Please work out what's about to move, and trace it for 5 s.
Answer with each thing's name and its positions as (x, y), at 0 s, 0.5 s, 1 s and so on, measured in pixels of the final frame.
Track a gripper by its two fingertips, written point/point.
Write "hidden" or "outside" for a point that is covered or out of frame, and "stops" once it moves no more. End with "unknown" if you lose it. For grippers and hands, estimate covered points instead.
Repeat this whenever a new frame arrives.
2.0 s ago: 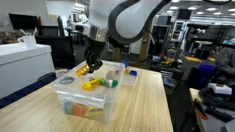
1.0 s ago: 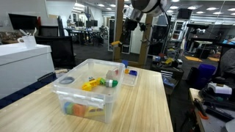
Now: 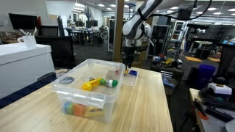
orange cube: (79, 110) (79, 110) (79, 110) (81, 111) (82, 112) (84, 113) (86, 114) (86, 114) (86, 114) (85, 112) (85, 111)
blue and green block: (69, 108) (69, 108) (69, 108) (70, 109) (72, 110) (74, 111) (75, 112) (75, 112) (75, 112) (75, 111) (75, 110)
yellow wooden block with holes: (95, 111) (95, 111) (95, 111) (96, 112) (99, 113) (101, 114) (102, 114) (102, 114) (102, 114) (102, 113) (101, 111)
gripper: (130, 68)/(126, 70) (127, 60)/(121, 62) (115, 49)/(109, 51) (106, 64)/(104, 72) (109, 73)/(112, 83) (113, 81)/(119, 90) (108, 84)/(114, 94) (99, 82)/(102, 92) (96, 79)/(98, 88) (94, 80)/(96, 89) (91, 82)/(91, 84)

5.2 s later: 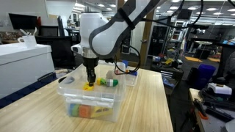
large clear plastic bin: (92, 90) (92, 90) (91, 90) (91, 89) (91, 89) (90, 89) (90, 89) (88, 87) (87, 85) (86, 86) (85, 86)
green and yellow toy brick: (101, 81) (101, 81) (100, 81) (99, 81) (98, 81) (97, 81) (97, 81) (99, 80) (100, 79) (94, 83) (89, 85)
yellow toy vehicle brick: (90, 85) (90, 85) (89, 84) (88, 84) (87, 86) (85, 85) (84, 84) (86, 82) (88, 80) (87, 82) (86, 82)
rounded yellow brick: (87, 87) (87, 88) (86, 87) (85, 87) (84, 88) (83, 88) (83, 87) (83, 85) (84, 83) (82, 84) (81, 85)
green, white and grey brick stack: (112, 83) (112, 83) (110, 82) (109, 82) stops
orange cube: (85, 111) (85, 111) (84, 111) (84, 111) (84, 111) (84, 111) (84, 111) (79, 105) (76, 100) (74, 102) (73, 103)
blue and green block: (75, 110) (75, 110) (74, 110) (74, 110) (73, 110) (73, 110) (73, 110) (70, 104) (67, 98) (64, 99) (63, 100)
yellow wooden block with holes: (101, 111) (101, 111) (101, 111) (101, 110) (101, 110) (100, 110) (100, 110) (94, 106) (88, 103) (85, 107) (84, 108)
gripper: (90, 80)/(91, 85) (88, 83)/(93, 93) (87, 79)/(93, 88) (88, 82)/(95, 90) (89, 86)/(93, 92) (85, 85)/(90, 91) (83, 73)/(90, 83) (96, 67)/(100, 76) (100, 77)/(102, 84) (94, 84)/(96, 92) (88, 69)/(86, 79)

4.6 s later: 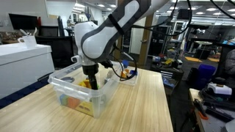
yellow toy vehicle brick: (87, 82) (86, 81) (86, 81) (86, 81) (86, 81) (86, 82) (88, 82) (92, 83) (97, 84) stops
gripper: (94, 85)/(96, 94) (91, 65)/(89, 74) (99, 65)/(97, 73) (100, 72)/(99, 80) (93, 77)/(91, 86) (86, 77)/(84, 86) (91, 79)/(88, 88) (99, 81)/(98, 90) (94, 67)/(93, 77) (95, 70)/(93, 79) (93, 82)/(92, 92)

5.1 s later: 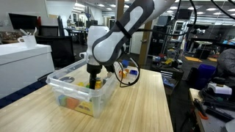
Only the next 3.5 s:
green and yellow toy brick: (90, 87) (90, 86) (93, 80) (103, 65) (113, 50) (123, 54) (128, 65) (129, 71)
gripper: (93, 83)/(92, 92) (91, 85)/(91, 92) (91, 84)/(91, 90) (93, 65)/(91, 70) (110, 43)/(106, 45) (127, 55)/(123, 56) (130, 67)/(126, 68) (130, 66)/(123, 67)

